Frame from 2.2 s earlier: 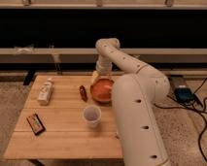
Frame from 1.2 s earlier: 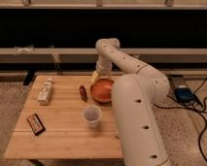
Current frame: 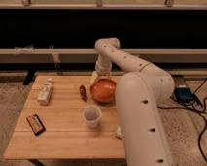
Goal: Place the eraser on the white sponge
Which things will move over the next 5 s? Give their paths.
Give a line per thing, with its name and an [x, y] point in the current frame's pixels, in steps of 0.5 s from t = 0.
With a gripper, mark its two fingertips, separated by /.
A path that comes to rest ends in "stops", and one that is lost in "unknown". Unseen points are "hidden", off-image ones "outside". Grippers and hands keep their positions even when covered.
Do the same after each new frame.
robot's right gripper: [91, 86]/[107, 80] [80, 95]/[96, 84] [62, 110]/[77, 94] [41, 130]/[53, 108] [34, 139]/[45, 114] [34, 139]/[46, 115] [35, 141]/[49, 119] [31, 139]/[47, 117] [28, 138]/[43, 117] [26, 138]/[41, 118] [25, 139]/[40, 119]

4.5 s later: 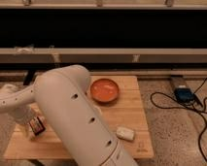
black eraser with orange label: [36, 124] [36, 125] [36, 125] [36, 124] [37, 121] [43, 120] [60, 127] [85, 132] [102, 138] [111, 138] [115, 133]
robot's right gripper: [26, 138]/[41, 118] [25, 139]/[40, 119] [27, 140]/[40, 122] [33, 133]/[37, 127] [34, 126]/[35, 125] [42, 126]/[43, 124] [59, 131]/[60, 129] [85, 137]/[86, 135] [102, 142]/[103, 141] [111, 140]/[113, 140] [115, 134]/[116, 133]

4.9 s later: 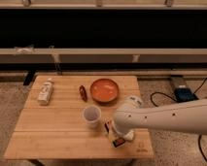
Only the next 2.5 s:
black eraser with orange label: [115, 133] [118, 130] [122, 129] [125, 130] [126, 130] [127, 130]
robot's right gripper: [114, 136]/[115, 135] [118, 131]/[119, 130] [118, 134]/[125, 129] [116, 136]/[132, 126] [117, 136]/[134, 126] [116, 134]/[133, 124]

